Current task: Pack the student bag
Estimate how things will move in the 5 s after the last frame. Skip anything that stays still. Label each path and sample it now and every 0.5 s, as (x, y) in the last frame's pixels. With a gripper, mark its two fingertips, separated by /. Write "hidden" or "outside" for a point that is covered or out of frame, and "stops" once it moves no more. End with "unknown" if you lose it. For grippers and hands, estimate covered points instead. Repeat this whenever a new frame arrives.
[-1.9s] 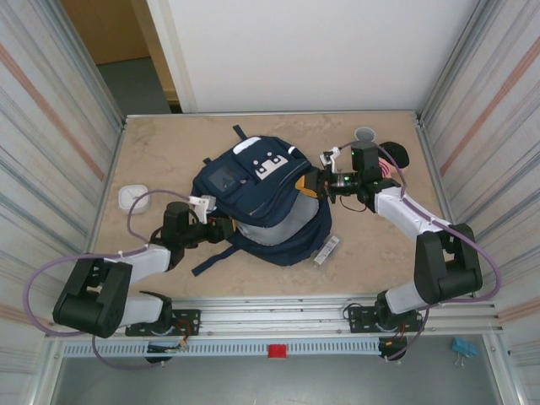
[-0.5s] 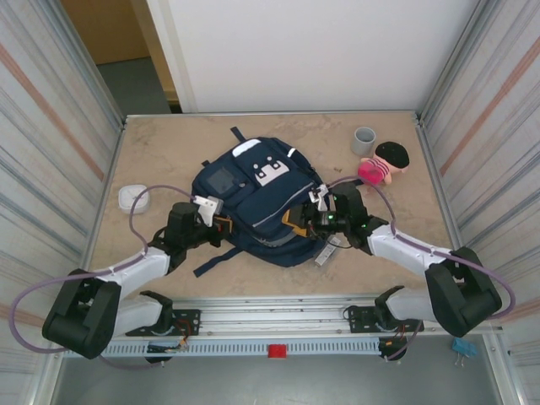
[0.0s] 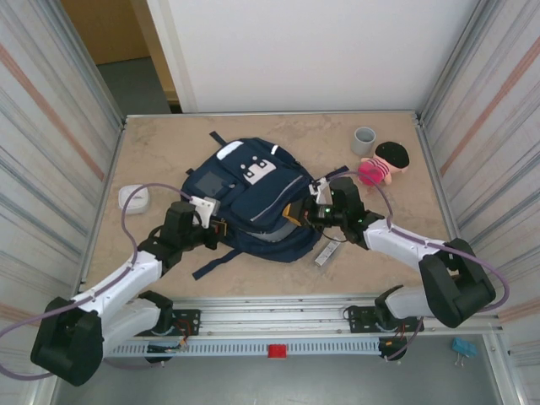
navy blue backpack: (254, 199) (253, 198) (251, 197) (249, 197) (247, 197) (247, 197) (251, 201) (255, 204) (256, 210) stops
robot's left gripper: (224, 225)/(224, 225) (224, 222)/(224, 222) (232, 228)/(232, 228) (241, 234)/(242, 234) (253, 242)/(253, 243) (264, 236)/(274, 248) (245, 216)/(257, 241) (252, 225)/(253, 227) (258, 234)/(259, 235) stops
robot's right gripper: (285, 212)/(285, 213) (287, 200)/(287, 201) (284, 204)/(285, 205) (279, 221)/(285, 227) (270, 226)/(270, 226) (269, 223)/(270, 224) (269, 221)/(270, 221) (279, 215)/(283, 216) (291, 237)/(302, 234) (272, 238)/(285, 233) (279, 223)/(282, 222)

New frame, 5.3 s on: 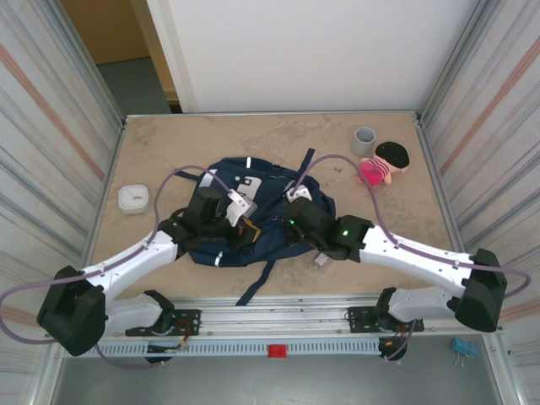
navy blue backpack: (257, 212) (244, 213) (241, 213) (241, 213) (244, 212) (256, 210) (256, 210) stops
robot's left gripper: (258, 229)/(259, 230) (237, 225)/(248, 234) (200, 253)/(218, 248) (199, 251)/(216, 245) (196, 239)/(212, 231) (211, 204)/(233, 211) (250, 229)/(261, 252) (258, 234)/(258, 235) (257, 234)/(258, 236) (257, 234)/(258, 236) (253, 231)/(254, 233)
robot's right gripper: (290, 218)/(292, 218) (300, 222)/(300, 222) (295, 229)/(298, 227) (288, 221)/(297, 222) (282, 231)/(283, 231) (273, 228)/(274, 228) (272, 226)/(273, 227) (276, 226)/(285, 227) (274, 246)/(286, 244) (268, 237)/(277, 236) (284, 229)/(285, 229)

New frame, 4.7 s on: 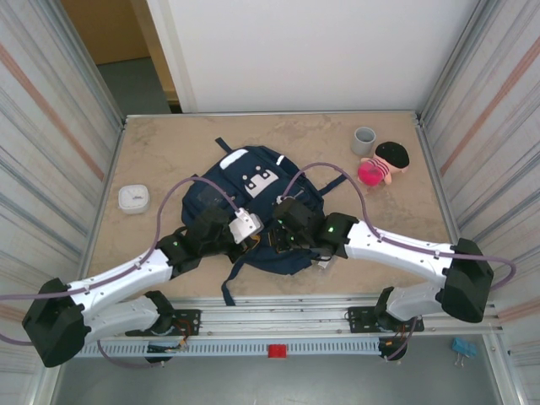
navy blue backpack: (255, 210) (250, 213) (245, 220) (245, 222) (245, 224) (246, 226) (241, 227) (238, 231) stops
robot's left gripper: (257, 234)/(258, 235) (242, 230)/(243, 231) (240, 230)/(251, 249) (265, 232)/(269, 245) (245, 236)/(249, 244) (255, 238)/(260, 256) (246, 243)/(246, 244) (237, 234)/(246, 258) (255, 245)/(257, 251) stops
robot's right gripper: (275, 235)/(277, 235) (295, 222)/(296, 222) (282, 244)/(282, 243) (277, 250)/(278, 250) (286, 240)/(287, 240) (279, 247)/(279, 247) (289, 235)/(290, 235) (280, 247)/(280, 247) (279, 248)/(279, 248) (277, 252)/(287, 246) (277, 253)/(286, 248)

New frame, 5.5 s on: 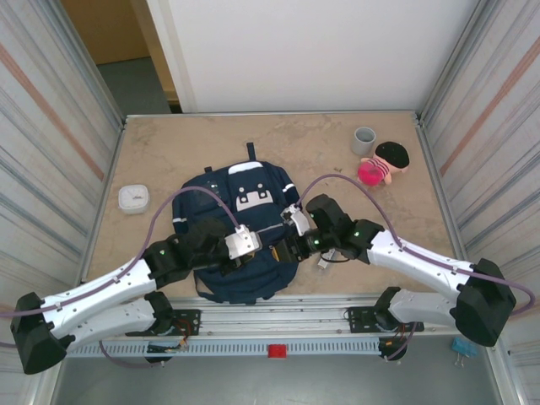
navy blue backpack: (238, 231) (238, 231) (238, 231) (238, 231) (240, 229) (242, 227) (243, 227) (246, 225) (248, 223) stops
robot's left gripper: (252, 247)/(253, 249) (253, 247)/(253, 248) (254, 247)/(254, 249) (253, 246)/(253, 248) (235, 228)/(245, 243) (193, 244)/(213, 241) (199, 252)/(212, 242) (208, 226)/(209, 226) (202, 202)/(222, 204) (225, 228)/(232, 247) (239, 245)/(240, 250)
robot's right gripper: (274, 253)/(279, 250) (277, 250)/(280, 249) (273, 250)/(278, 247) (272, 249)/(276, 247) (293, 235)/(294, 235) (279, 250)/(279, 250) (275, 254)/(275, 254) (264, 260)/(265, 259) (256, 257)/(257, 256) stops

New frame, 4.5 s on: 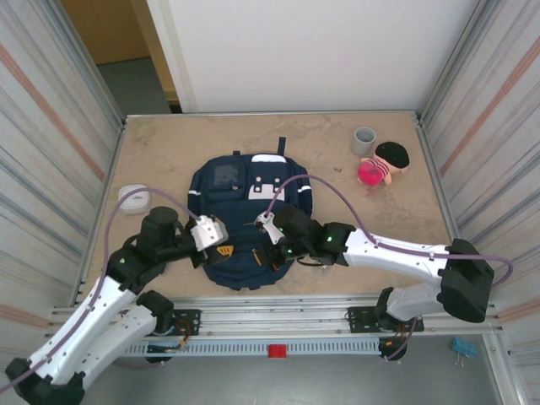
navy blue backpack: (250, 220) (249, 221) (245, 225) (247, 220) (243, 228) (240, 234) (243, 233) (244, 231) (244, 230) (244, 230) (246, 226)
robot's left gripper: (224, 227)/(231, 246) (239, 245)/(240, 251) (227, 241)/(227, 241) (228, 248)/(228, 248) (246, 234)/(250, 258) (267, 235)/(270, 247) (257, 251)/(258, 253) (244, 237)/(247, 260) (225, 235)/(227, 258) (225, 236)/(225, 256) (224, 237)/(224, 237)
robot's right gripper: (257, 255)/(257, 254) (257, 254)/(258, 253) (291, 231)/(291, 231) (299, 215)/(300, 215) (291, 220)/(292, 220) (285, 233)/(286, 233) (294, 225)/(295, 224) (293, 216)/(303, 215) (299, 223)/(309, 218) (292, 227)/(301, 220) (286, 232)/(295, 224)

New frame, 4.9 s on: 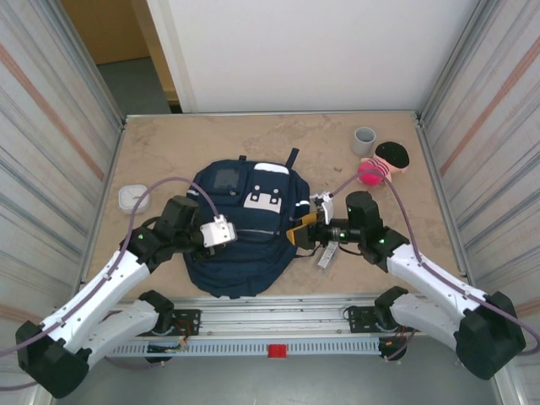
robot's right gripper: (288, 232)/(297, 223) (277, 230)/(285, 223) (277, 230)/(283, 220) (278, 240)/(283, 230) (282, 228)/(290, 214) (277, 228)/(283, 216) (277, 234)/(281, 226) (279, 233)/(281, 229) (280, 233)/(280, 232) (277, 238)/(278, 238) (279, 240)/(279, 240)

